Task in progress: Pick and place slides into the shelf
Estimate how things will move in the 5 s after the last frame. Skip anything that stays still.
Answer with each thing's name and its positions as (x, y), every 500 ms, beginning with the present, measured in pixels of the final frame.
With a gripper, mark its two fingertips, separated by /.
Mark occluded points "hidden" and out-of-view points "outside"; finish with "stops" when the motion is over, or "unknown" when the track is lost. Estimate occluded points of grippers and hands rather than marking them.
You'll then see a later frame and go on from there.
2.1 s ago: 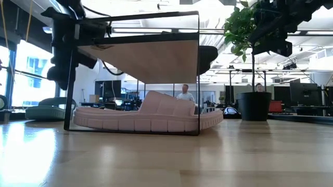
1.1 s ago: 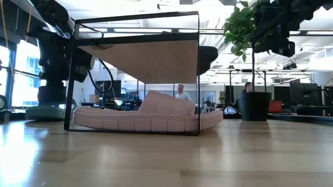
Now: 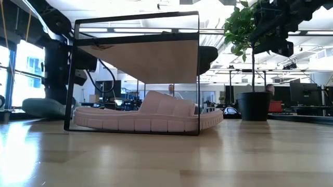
dark green slide: (50, 108) (72, 68) (91, 23) hidden hidden hidden hidden hidden hidden (242, 5) (268, 32)
robot's left gripper: (54, 101)/(54, 101) (69, 69)/(69, 69) (97, 20)/(97, 20) outside outside outside outside outside outside outside outside
robot's right gripper: (251, 41)/(254, 53) (245, 42)/(250, 53) (226, 7)/(227, 21) outside outside outside outside outside outside outside outside/(306, 0)

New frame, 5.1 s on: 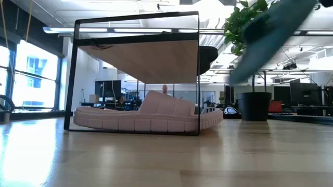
dark green slide: (272, 36) (256, 51) (271, 77) (268, 86) (261, 86) (245, 102) (246, 108) (240, 109) (234, 110) (229, 109) (224, 107)
pink slide: (148, 115) (148, 115) (140, 115) (133, 115) stops
robot's left gripper: outside outside outside outside outside outside outside/(90, 2) (84, 43)/(83, 45) (87, 68)/(87, 68) (95, 74)/(95, 74) (112, 79)/(112, 79)
robot's right gripper: (297, 6)/(297, 6) (288, 27)/(288, 27) (313, 44)/(313, 44) (317, 60)/(317, 60) (286, 59)/(287, 59) (277, 90)/(277, 90) (280, 102)/(281, 102) (268, 106)/(268, 106) (259, 105)/(259, 105) (253, 104)/(253, 104) (248, 96)/(249, 96)

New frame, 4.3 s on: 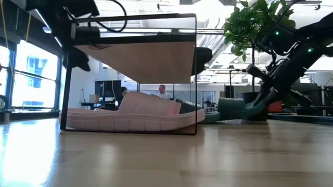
dark green slide: (231, 110) (226, 107) (221, 105) (208, 106) (192, 107) (183, 108) (183, 109) stops
robot's left gripper: (89, 70)/(89, 71) (111, 77)/(111, 77) (119, 79)/(119, 79) (124, 77)/(124, 77) stops
robot's right gripper: (255, 106)/(256, 106) (249, 101)/(249, 101) (248, 96)/(248, 96) (231, 102)/(231, 102) (214, 107)/(214, 107) (208, 109)/(208, 109) (203, 107)/(210, 110) (215, 103)/(225, 104) (235, 103)/(236, 103) (222, 114)/(222, 114) (210, 114)/(210, 114)

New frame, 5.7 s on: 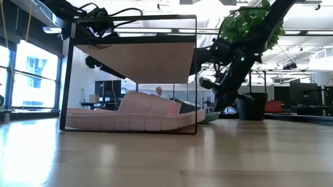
dark green slide: (181, 111) (181, 111) (181, 111) (181, 111) (181, 111) (177, 111) (166, 112) stops
robot's left gripper: (124, 78)/(124, 78) (124, 78)/(124, 78) (124, 78)/(124, 78) (124, 78)/(124, 78) (124, 78)/(124, 78) (124, 78)/(124, 78) (124, 78)/(124, 78) (124, 74)/(124, 74) (107, 58)/(107, 58) (108, 51)/(108, 51) (118, 57)/(118, 57)
robot's right gripper: (213, 112)/(213, 112) (224, 112)/(224, 112) (223, 105)/(223, 105) (233, 101)/(233, 101) (231, 103)/(231, 103) (219, 115)/(219, 115) (207, 121)/(207, 121) (214, 121)/(214, 121) (225, 107)/(225, 107) (227, 37)/(227, 38) (217, 50)/(220, 60)

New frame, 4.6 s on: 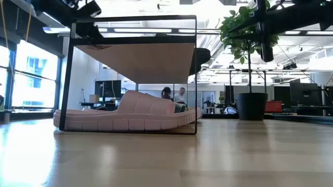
robot's left gripper: (111, 49)/(111, 49) (119, 60)/(119, 60) (116, 66)/(116, 66) (115, 67)/(115, 67) (112, 69)/(112, 69) stops
robot's right gripper: (228, 34)/(228, 37) (213, 52)/(216, 62) (195, 61)/(200, 71) (196, 65)/(199, 71) (196, 65)/(196, 65) (197, 64)/(197, 64) (196, 64)/(197, 65) (205, 52)/(209, 59) (221, 52)/(222, 53) (208, 59)/(208, 59) (206, 56)/(206, 56)

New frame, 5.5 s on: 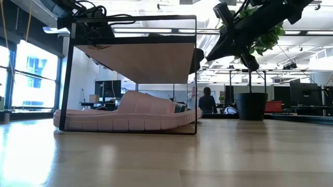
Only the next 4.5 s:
robot's left gripper: (113, 69)/(113, 69) (104, 57)/(104, 57) outside outside outside outside outside outside (84, 12)/(84, 12) (90, 39)/(90, 39)
robot's right gripper: (207, 59)/(207, 59) (236, 48)/(236, 48) outside outside outside outside outside outside outside (262, 15)/(262, 15)

